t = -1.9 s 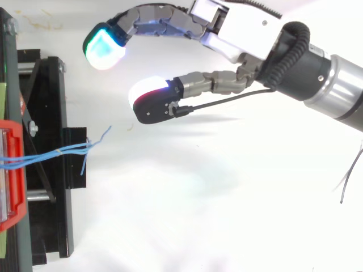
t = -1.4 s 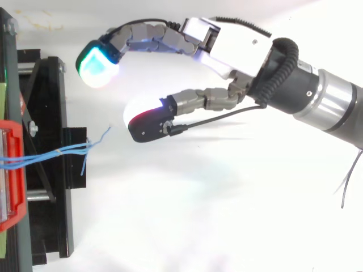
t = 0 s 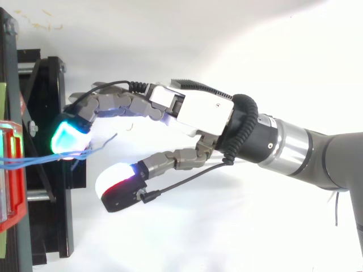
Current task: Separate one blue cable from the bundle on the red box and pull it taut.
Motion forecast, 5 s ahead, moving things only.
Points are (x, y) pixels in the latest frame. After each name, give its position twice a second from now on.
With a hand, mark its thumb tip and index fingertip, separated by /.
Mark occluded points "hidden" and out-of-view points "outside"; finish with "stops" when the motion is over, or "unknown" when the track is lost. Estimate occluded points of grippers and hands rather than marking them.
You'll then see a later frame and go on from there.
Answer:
blue cable: (61, 156) (70, 158) (71, 161) (67, 163) (73, 159) (80, 155) (86, 149) (89, 146) (85, 141) (90, 136) (89, 141)
blue cable: (54, 156) (59, 157) (60, 161) (57, 162) (63, 158) (70, 154) (76, 149) (81, 146) (78, 142) (77, 138) (77, 136)
blue cable: (49, 159) (57, 159) (58, 162) (55, 163) (60, 159) (66, 156) (73, 151) (77, 148) (74, 145) (73, 142) (74, 141)
robot hand with glowing fingertips: (99, 192)/(64, 156) (87, 190)/(71, 165) (76, 200)/(67, 175) (60, 206)/(58, 183) (62, 203)/(61, 180) (64, 201)/(65, 178) (65, 188)/(69, 173) (66, 174)/(75, 168) (67, 169)/(70, 165) (66, 169)/(67, 163) (67, 171)/(67, 162)

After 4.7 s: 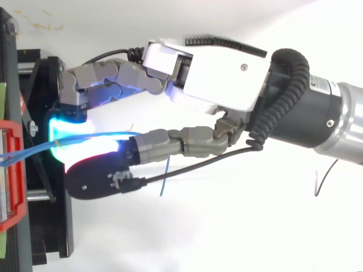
blue cable: (94, 135) (86, 144) (91, 140) (94, 141) (95, 145) (95, 153) (95, 159) (92, 146) (91, 141) (98, 146) (103, 146)
blue cable: (78, 137) (76, 136) (80, 136) (84, 136) (85, 137) (84, 139) (85, 139) (83, 146) (83, 156) (82, 157) (76, 149)
blue cable: (74, 141) (75, 142) (78, 141) (82, 142) (83, 144) (81, 146) (82, 149) (81, 151) (86, 161) (85, 169) (75, 155)
robot hand with glowing fingertips: (66, 171)/(68, 162) (69, 171)/(66, 162) (68, 165)/(69, 160) (77, 171)/(72, 159) (81, 177)/(72, 160) (76, 175)/(72, 160) (81, 182)/(73, 161) (75, 176)/(72, 161) (81, 188)/(72, 162) (86, 193)/(72, 164) (71, 177)/(75, 165)

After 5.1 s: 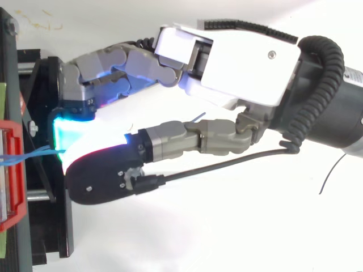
blue cable: (104, 146) (94, 148) (90, 143) (87, 138) (90, 139) (96, 138) (95, 138) (95, 138) (95, 138) (93, 138) (91, 137)
blue cable: (75, 147) (64, 143) (59, 140) (58, 139) (68, 142) (64, 140) stops
blue cable: (73, 152) (61, 147) (54, 146) stops
robot hand with glowing fingertips: (66, 173)/(75, 165) (70, 177)/(77, 165) (92, 160)/(96, 152) (111, 147)/(112, 141) (112, 149)/(111, 141) (116, 151)/(110, 138) (116, 151)/(110, 138) (116, 150)/(109, 138) (116, 150)/(109, 138) (115, 149)/(110, 137) (115, 147)/(110, 135)

